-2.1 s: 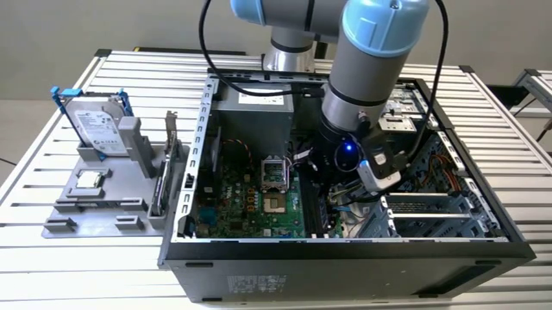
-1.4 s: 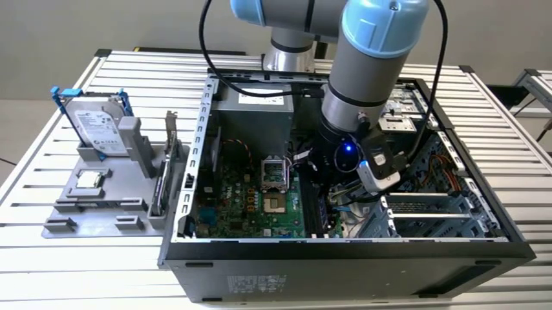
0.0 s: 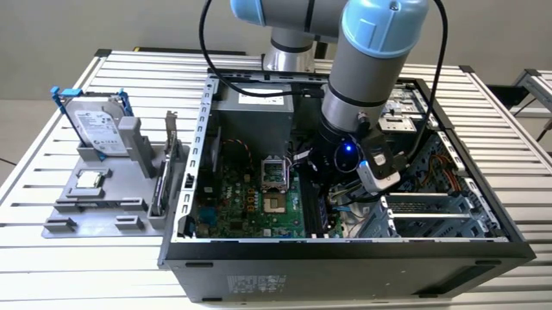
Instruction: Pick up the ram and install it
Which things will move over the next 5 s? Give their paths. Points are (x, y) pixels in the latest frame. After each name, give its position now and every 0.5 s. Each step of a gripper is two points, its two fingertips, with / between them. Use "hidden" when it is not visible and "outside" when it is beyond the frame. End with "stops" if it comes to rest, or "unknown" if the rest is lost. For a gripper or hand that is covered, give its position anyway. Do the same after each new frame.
gripper: (322, 193)/(322, 193) (322, 193)/(322, 193) (322, 193)/(322, 193) (323, 193)/(323, 193) (323, 193)/(323, 193) (323, 194)/(323, 194) (323, 195)/(323, 195) (323, 195)/(323, 195) (347, 191)/(301, 190) stops

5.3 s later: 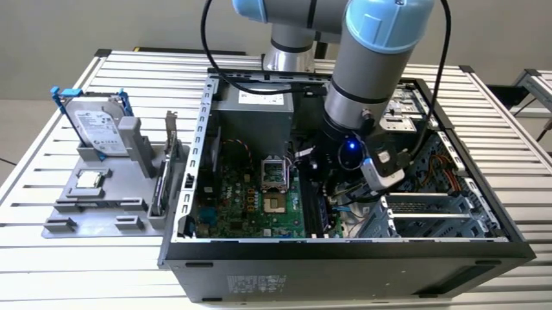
gripper: (349, 188)/(302, 186) (351, 184)/(302, 183) (351, 183)/(303, 181) (326, 186)/(326, 186) stops

